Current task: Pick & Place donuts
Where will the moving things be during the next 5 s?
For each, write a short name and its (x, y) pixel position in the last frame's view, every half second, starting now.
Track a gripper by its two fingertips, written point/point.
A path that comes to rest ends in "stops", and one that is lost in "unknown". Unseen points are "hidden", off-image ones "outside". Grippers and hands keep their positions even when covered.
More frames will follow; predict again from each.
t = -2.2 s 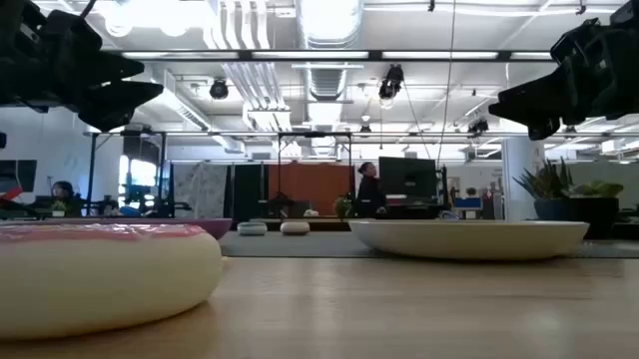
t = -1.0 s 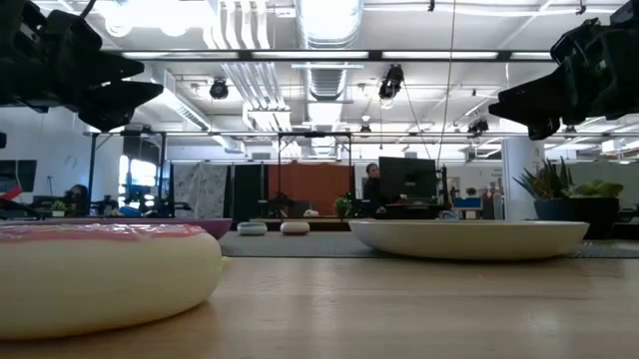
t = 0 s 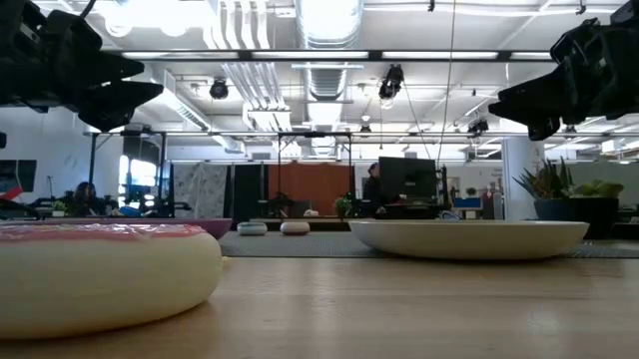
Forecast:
white donut with green drizzle: hidden hidden hidden hidden hidden hidden hidden (633, 228) (569, 213) (495, 205) (489, 226)
robot's right gripper: (498, 98)/(489, 110) (493, 68)/(489, 94) (504, 21)/(494, 48) (541, 117)/(549, 139) (627, 156)/outside outside outside outside (548, 174)/(548, 174) (496, 225)/(496, 225) (514, 188)/(505, 201)

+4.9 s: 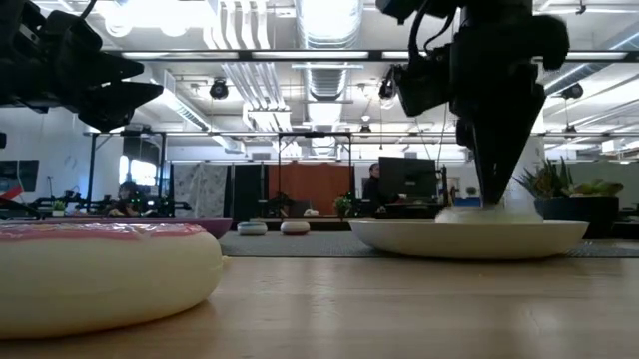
pink donut with dark stripes: hidden hidden hidden hidden hidden (472, 158) (469, 199) (472, 214) stops
robot's left gripper: (158, 96)/(143, 81) (158, 96)/(143, 81) (158, 96)/(143, 81) (158, 96)/(143, 81) (158, 98)/(143, 83) (158, 99)/(144, 84) (158, 99)/(144, 84) (158, 99)/(144, 83) (158, 99)/(144, 84) (158, 53)/(147, 22) (167, 92)/(167, 67)
robot's right gripper: (495, 199)/(493, 204) (636, 156)/(610, 168) outside outside outside (485, 163)/(488, 165) (469, 203)/(484, 211) (439, 145)/(456, 155) (341, 159)/(360, 169) (342, 156)/(359, 165) (346, 158)/(363, 166)

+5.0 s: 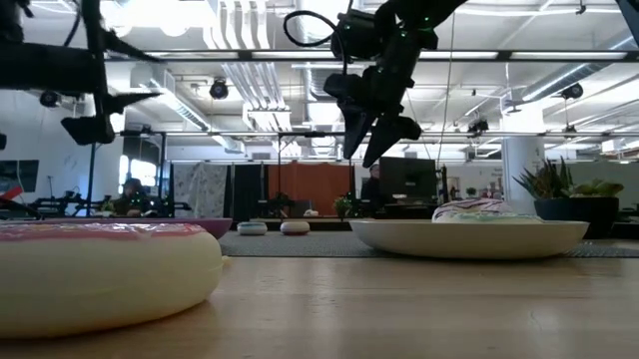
yellow frosted donut: hidden hidden hidden hidden hidden (230, 193) (307, 169) (367, 196) (241, 196) (155, 209) hidden
robot's left gripper: (167, 97)/(169, 73) (161, 160)/(178, 150) (161, 202)/(177, 192) (178, 221)/(193, 214) (193, 232)/(195, 231) (227, 190)/(227, 190) (327, 166)/(327, 166) (368, 191)/(368, 191) (246, 191)/(246, 191) (155, 210)/(155, 210) (137, 195)/(148, 189)
robot's right gripper: (346, 158)/(363, 166) (346, 158)/(363, 166) (347, 158)/(363, 166) (348, 159)/(363, 167) (348, 159)/(363, 167) (356, 136)/(370, 145) (402, 92)/(417, 103) (434, 109)/(450, 119) (419, 104)/(435, 117) (402, 101)/(417, 117) (385, 116)/(400, 131)

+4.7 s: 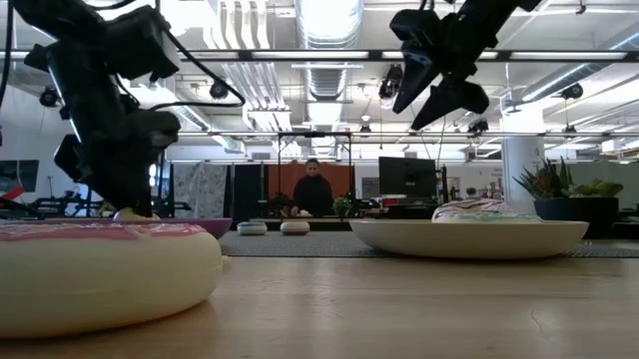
pale pink donut: hidden hidden hidden hidden hidden (147, 182) (104, 201) hidden hidden hidden hidden
robot's left gripper: (144, 216)/(150, 213) (128, 184)/(140, 185) (130, 213)/(145, 210) (126, 223)/(140, 221) (136, 235)/(142, 234) (170, 196)/(170, 196) (91, 191)/(91, 191) (67, 210)/(73, 207) (189, 173)/(199, 168) (229, 208)/(238, 203) (236, 226)/(248, 222)
robot's right gripper: (396, 113)/(412, 128) (374, 116)/(389, 131) (363, 126)/(378, 140) (365, 128)/(379, 142) (366, 130)/(380, 143) (371, 133)/(385, 146) (374, 136)/(389, 148) stops

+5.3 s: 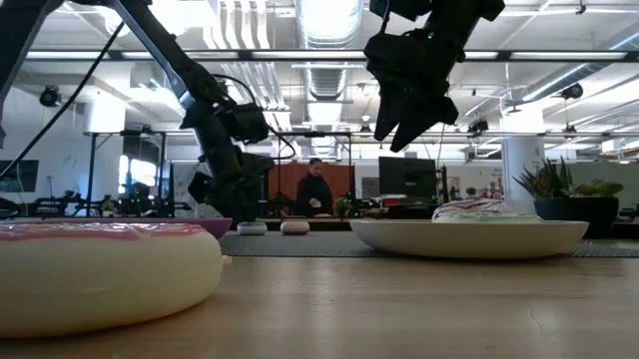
white donut with green drizzle: (489, 226) (501, 226) stops
blue frosted donut: (252, 228) (254, 198) (205, 171) (186, 213) hidden hidden hidden hidden hidden hidden hidden
red frosted donut: (295, 228) (299, 227) (299, 227) (299, 227) (299, 227) (299, 227) (299, 227) (304, 202) (311, 170) (318, 139) (337, 122)
cream plate: (469, 239) (481, 239) stops
robot's left gripper: (243, 227)/(252, 224) (252, 199)/(252, 199) (198, 165)/(198, 165) (194, 210)/(192, 210) (219, 163)/(220, 162) (276, 192)/(283, 186) (286, 214)/(293, 211) (285, 230)/(292, 227) (299, 209)/(299, 209) (311, 148)/(311, 147) (333, 127)/(333, 127)
robot's right gripper: (379, 141)/(393, 151) (380, 142)/(394, 151) (382, 145)/(395, 154) (382, 144)/(396, 154) (384, 145)/(397, 155) (389, 145)/(402, 154) (389, 145)/(402, 154) (389, 146)/(402, 154) (388, 145)/(400, 153) (350, 118)/(341, 113) (348, 120)/(338, 113)

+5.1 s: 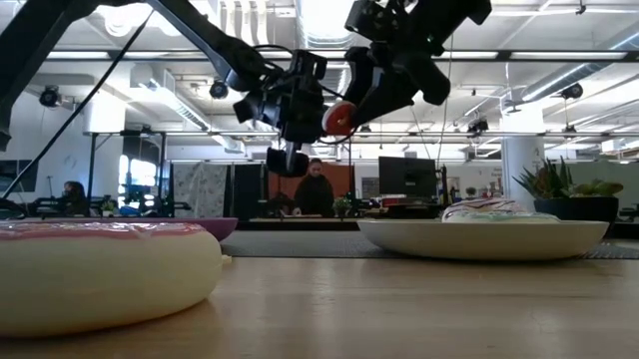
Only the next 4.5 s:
red frosted donut: (340, 119) (336, 122) (331, 126) (259, 150) (205, 174) (202, 189) (200, 205) (196, 215) (191, 216) (169, 175)
robot's left gripper: (334, 125)/(334, 125) (337, 146)/(339, 142) (276, 141)/(282, 135) (209, 97)/(214, 92) (174, 91)/(178, 85) (169, 80)/(173, 73) (164, 84)/(169, 78) (164, 86)/(169, 80) (164, 86)/(169, 80) (158, 91)/(164, 86)
robot's right gripper: (349, 126)/(338, 119) (345, 125)/(345, 125) (343, 123)/(343, 124) (268, 142)/(269, 144) (194, 189)/(197, 191) (203, 202)/(223, 213) (207, 198)/(228, 210) (204, 199)/(214, 204) (213, 212)/(215, 214) (192, 167)/(192, 167)

